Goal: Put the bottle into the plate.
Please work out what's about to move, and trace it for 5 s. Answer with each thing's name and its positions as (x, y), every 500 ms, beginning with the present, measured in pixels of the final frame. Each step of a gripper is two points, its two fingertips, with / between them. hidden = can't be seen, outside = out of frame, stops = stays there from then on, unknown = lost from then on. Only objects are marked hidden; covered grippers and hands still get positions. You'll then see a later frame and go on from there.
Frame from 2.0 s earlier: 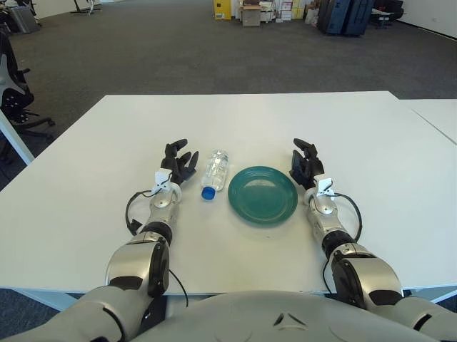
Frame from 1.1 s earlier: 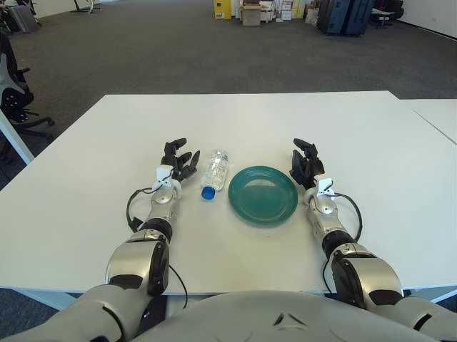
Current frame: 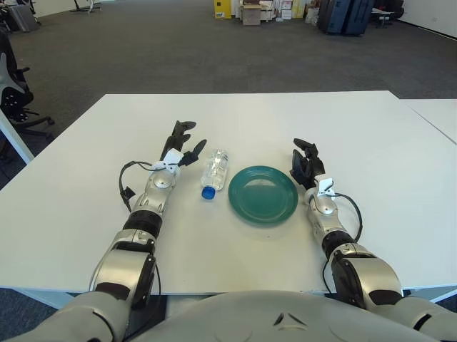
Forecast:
clear plastic bottle with blue cap: (215, 173) (215, 173) (215, 173) (215, 173) (215, 173) (216, 173) (216, 173) (214, 171) (212, 169) (210, 166) (208, 164)
left gripper: (206, 140)/(196, 124) (214, 139)/(205, 118) (223, 144)/(212, 121) (231, 150)/(220, 123) (236, 155)/(226, 128) (241, 161)/(230, 134) (240, 162)/(228, 135) (232, 163)/(219, 139) (224, 164)/(210, 142) stops

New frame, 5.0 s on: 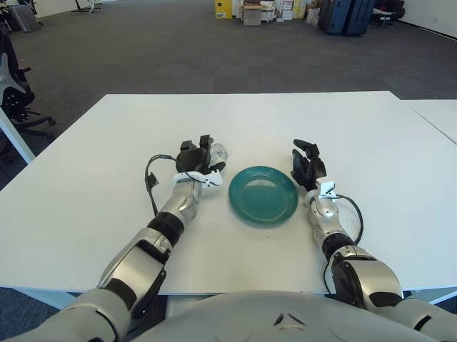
clear plastic bottle with blue cap: (208, 164) (203, 162) (195, 161) (192, 161) (197, 162) (206, 151) (224, 146) (251, 160) (269, 180) (278, 190) (274, 191)
left gripper: (224, 164)/(212, 140) (219, 169)/(211, 143) (211, 174)/(206, 146) (206, 173)/(205, 146) (207, 175)/(210, 147) (216, 166)/(219, 136) (233, 162)/(237, 131) (256, 177)/(265, 145) (269, 195)/(286, 165) (273, 205)/(295, 175) (269, 206)/(290, 176)

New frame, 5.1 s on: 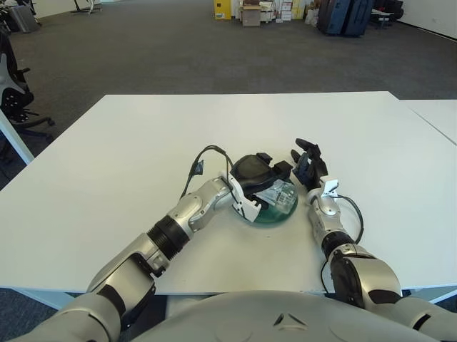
clear plastic bottle with blue cap: (272, 191) (270, 185) (267, 183) (272, 188) stops
left gripper: (268, 205)/(288, 176) (268, 201)/(285, 170) (266, 199)/(281, 167) (266, 199)/(283, 170) (271, 198)/(293, 157) (271, 194)/(296, 148) (263, 157)/(274, 111) (230, 134)/(229, 114) (214, 139)/(204, 129) (214, 148)/(204, 139) (211, 150)/(207, 141)

